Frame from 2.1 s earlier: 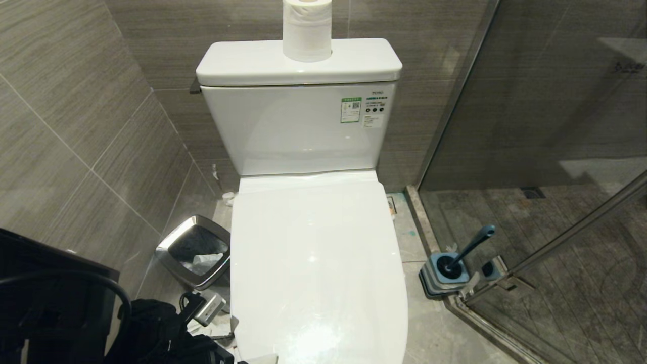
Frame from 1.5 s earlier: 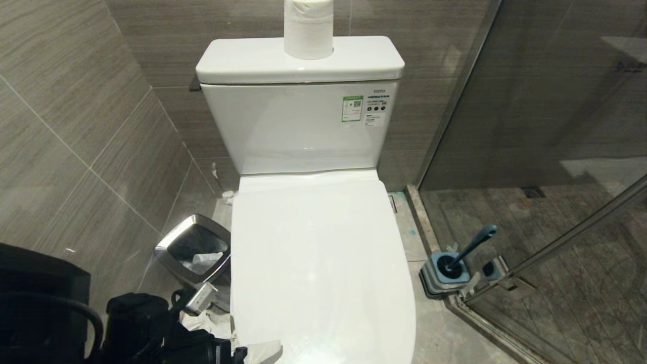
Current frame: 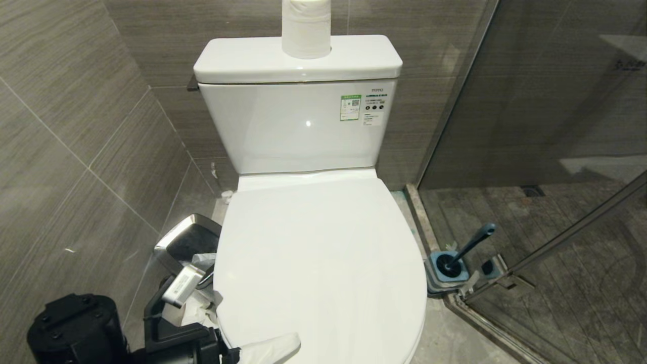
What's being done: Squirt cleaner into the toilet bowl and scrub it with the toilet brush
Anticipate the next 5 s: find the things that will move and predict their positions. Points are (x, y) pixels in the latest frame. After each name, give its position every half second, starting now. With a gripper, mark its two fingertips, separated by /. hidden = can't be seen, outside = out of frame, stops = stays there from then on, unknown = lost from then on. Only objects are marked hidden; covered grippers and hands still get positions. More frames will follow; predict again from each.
white toilet lid with seat: (319, 276) (318, 271) (317, 266) (317, 261) (314, 252) (313, 247) (314, 246) (311, 230) (308, 209) (307, 190) (305, 178)
robot's left gripper: (276, 326)/(300, 342) (271, 304)/(293, 318) (270, 278)/(290, 290) (269, 274)/(289, 286) (265, 278)/(285, 284) (265, 263)/(275, 228) (263, 264)/(269, 211) (264, 247)/(264, 180) (261, 223)/(255, 149) (258, 198)/(247, 116) (257, 195)/(252, 121)

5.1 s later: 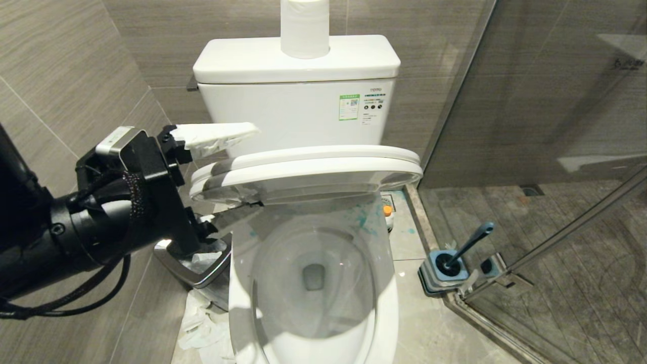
white toilet lid with seat: (305, 176) (304, 165) (304, 153) (304, 143) (303, 133) (302, 124) (302, 115) (302, 107) (301, 99) (300, 94) (299, 92)
robot's left gripper: (256, 194)/(252, 121) (252, 185)/(252, 117) (254, 168)/(252, 94) (252, 141)/(246, 57) (252, 136)/(250, 56) (254, 122)/(254, 41) (256, 106)/(265, 32) (263, 103)/(283, 44) (258, 86)/(280, 31) (254, 70)/(284, 21) (241, 61)/(279, 22)

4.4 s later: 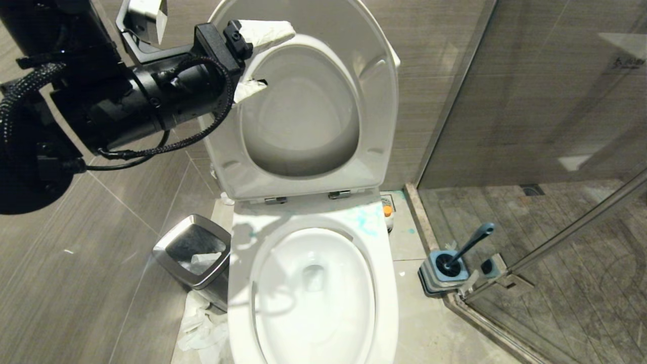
robot's left gripper: (256, 73)/(284, 21) (245, 65)/(282, 25) (234, 49)/(275, 10) (239, 60)/(283, 32) (235, 57)/(280, 26) (213, 52)/(255, 4) (145, 21)/(163, 1) outside outside stops

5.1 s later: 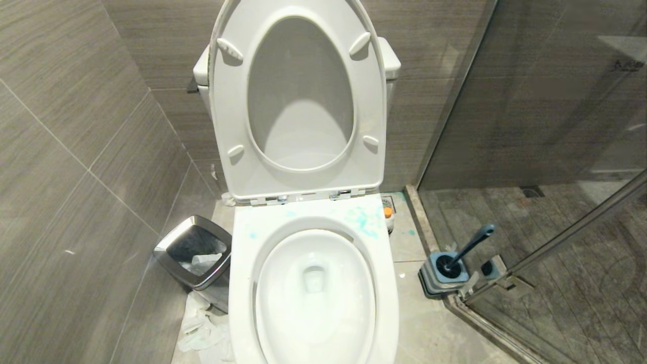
white toilet lid with seat: (299, 93) (299, 93) (299, 93) (299, 93) (299, 93) (299, 93) (299, 93) (297, 86) (294, 69) (289, 54) (283, 39)

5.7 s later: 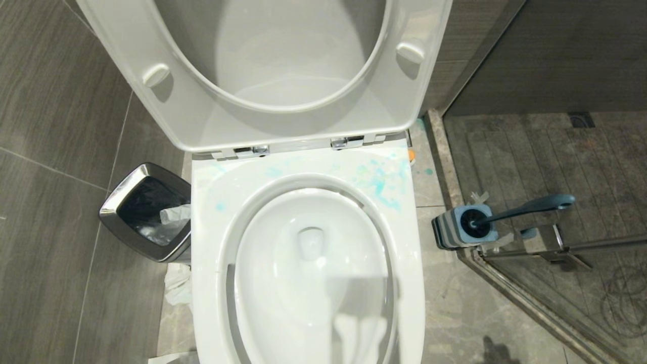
white toilet lid with seat: (275, 20) (270, 15) (265, 9) (261, 4) (259, 3) (251, 0) (247, 0) stops
robot's right gripper: outside outside outside outside outside outside outside outside outside (476, 225)/(477, 225) (426, 213)/(426, 213)

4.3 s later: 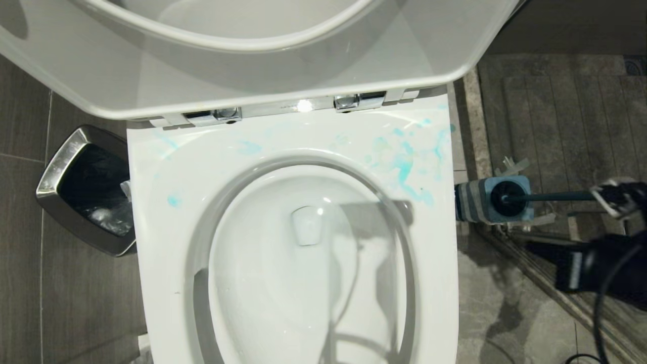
robot's right gripper: (531, 248)/(532, 248) (431, 208)/(432, 208) (433, 207)/(434, 207) (454, 194)/(455, 194) (459, 165)/(460, 165) (451, 147)/(452, 147) (437, 134)/(437, 134) (432, 127)/(432, 127) (432, 153)/(433, 153) (433, 161)/(434, 161) (461, 155)/(462, 155)

